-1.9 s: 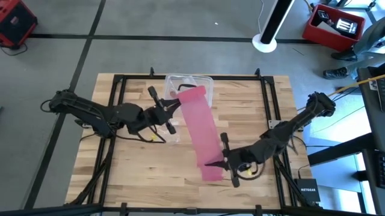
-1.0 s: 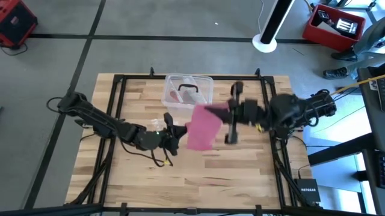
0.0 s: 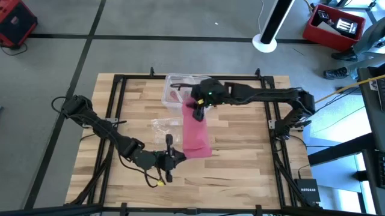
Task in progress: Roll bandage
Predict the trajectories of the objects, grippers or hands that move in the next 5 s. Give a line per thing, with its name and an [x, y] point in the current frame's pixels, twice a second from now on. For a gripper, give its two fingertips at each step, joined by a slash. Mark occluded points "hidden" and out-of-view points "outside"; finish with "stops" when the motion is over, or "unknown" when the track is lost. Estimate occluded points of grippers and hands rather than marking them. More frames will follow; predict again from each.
pink bandage: [196, 129] [196, 133] [196, 137] [197, 137] [193, 154] [195, 149] [199, 129] [201, 126] stops
robot's left gripper: [190, 158]/[189, 158] [190, 159]/[191, 160] [191, 163]/[191, 164] [192, 163]/[192, 164] [192, 163]/[192, 163] [194, 151]/[194, 152] [190, 121]/[191, 122] stops
robot's right gripper: [186, 105]/[188, 99] [188, 117]/[191, 104] [192, 119]/[194, 107] [201, 114]/[202, 100] [203, 123]/[203, 111] [226, 124]/[225, 109] [226, 127]/[225, 112] [218, 143]/[217, 130] [206, 146]/[206, 135] [201, 141]/[201, 135] [201, 143]/[201, 136]

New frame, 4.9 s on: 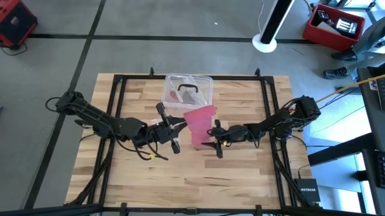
pink bandage: [200, 123] [200, 124] [200, 124] [200, 126] [200, 132] [200, 137] [196, 137] [191, 133] [196, 134] [196, 128] [194, 120]
robot's left gripper: [192, 119]/[192, 120] [193, 122]/[193, 122] [192, 121]/[193, 122] [191, 122]/[191, 123] [187, 115]/[187, 115] [185, 112]/[185, 112] [179, 115]/[179, 116] [169, 112]/[169, 112] [172, 113]/[172, 113] [182, 130]/[182, 130] [186, 142]/[186, 142]
robot's right gripper: [201, 143]/[201, 137] [198, 144]/[197, 138] [195, 141]/[195, 140] [195, 141]/[195, 141] [199, 156]/[199, 156] [205, 176]/[205, 176] [210, 179]/[210, 179] [206, 169]/[206, 169] [206, 170]/[206, 170] [190, 119]/[190, 119] [187, 93]/[187, 93]

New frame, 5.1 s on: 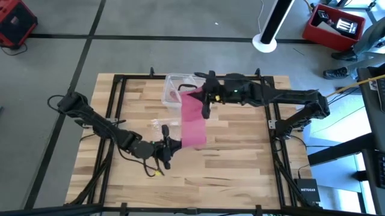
pink bandage: [193, 119] [194, 134] [195, 132] [195, 130] [194, 134] [196, 136] [195, 136] [193, 143] [191, 150] [189, 151] [190, 146]
robot's left gripper: [186, 145]/[186, 146] [183, 156]/[183, 157] [185, 153]/[185, 153] [182, 152]/[182, 152] [180, 151]/[180, 151] [180, 149]/[180, 149] [181, 148]/[181, 148] [182, 148]/[182, 148] [182, 150]/[182, 150] [180, 152]/[180, 152] [181, 147]/[181, 147]
robot's right gripper: [188, 93]/[188, 93] [192, 110]/[193, 109] [196, 117]/[198, 107] [196, 120]/[200, 113] [192, 119]/[197, 120] [200, 122]/[209, 120] [204, 117]/[213, 113] [206, 116]/[213, 108] [209, 132]/[210, 119] [206, 144]/[204, 130] [204, 145]/[201, 137]

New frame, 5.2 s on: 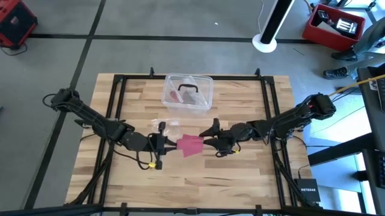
pink bandage: [191, 145] [190, 141] [189, 137] [190, 130] [190, 131] [189, 130] [188, 140] [188, 139] [188, 132] [188, 125] [188, 126]
robot's left gripper: [181, 147]/[181, 147] [181, 147]/[181, 147] [180, 140]/[180, 140] [180, 129]/[180, 129] [180, 130]/[180, 130] [180, 133]/[180, 133] [174, 157]/[174, 157] [176, 132]/[176, 133] [178, 126]/[178, 126] stops
robot's right gripper: [201, 142]/[199, 136] [200, 141]/[199, 141] [204, 142]/[204, 142] [207, 144]/[207, 139] [210, 137]/[210, 124] [192, 130]/[193, 119] [194, 110]/[194, 110] [193, 120]/[193, 119] [193, 129]/[193, 118] [197, 138]/[196, 126] [187, 135]/[187, 126]

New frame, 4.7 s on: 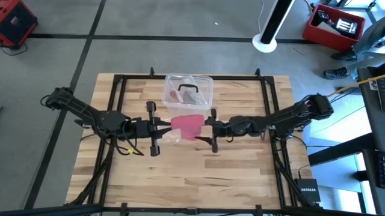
pink bandage: [188, 126] [189, 126] [189, 125] [192, 127] [199, 130] [195, 124] [194, 131] [195, 125] [193, 126] [190, 130] [188, 136]
robot's left gripper: [178, 126]/[178, 126] [178, 127]/[178, 127] [168, 104]/[168, 104] [172, 102]/[172, 102] [184, 128]/[184, 128] [187, 149]/[187, 149] [183, 148]/[183, 148] [186, 137]/[186, 137] [182, 140]/[182, 140] [177, 142]/[177, 142] [177, 142]/[177, 142]
robot's right gripper: [193, 136]/[194, 125] [188, 134]/[188, 133] [197, 162]/[197, 161] [204, 167]/[204, 167] [197, 125]/[197, 125] [190, 89]/[190, 89] [192, 112]/[192, 111] [192, 119]/[194, 113] [190, 115]/[193, 111] [189, 118]/[191, 115] [194, 130]/[196, 127]

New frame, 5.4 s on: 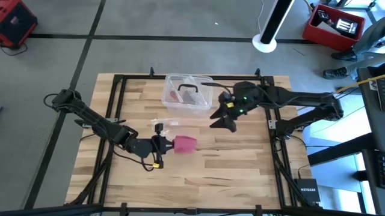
pink bandage: [185, 145] [188, 142] [190, 143] [192, 143] [192, 145] [192, 146] [192, 148] [194, 144] [195, 140] stops
robot's left gripper: [178, 145]/[178, 145] [180, 147]/[180, 147] [181, 148]/[181, 148] [184, 149]/[184, 149] [184, 149]/[184, 149] [182, 157]/[181, 157] [180, 160]/[180, 160] [185, 156]/[185, 157] [187, 143]/[187, 143] stops
robot's right gripper: [210, 127]/[210, 119] [211, 123]/[212, 113] [203, 137]/[203, 125] [198, 143]/[197, 133] [196, 141]/[196, 139] [204, 116]/[204, 115] [204, 116]/[205, 111] [217, 128]/[217, 115] [211, 149]/[210, 138] [210, 147]/[209, 137] [206, 146]/[206, 140]

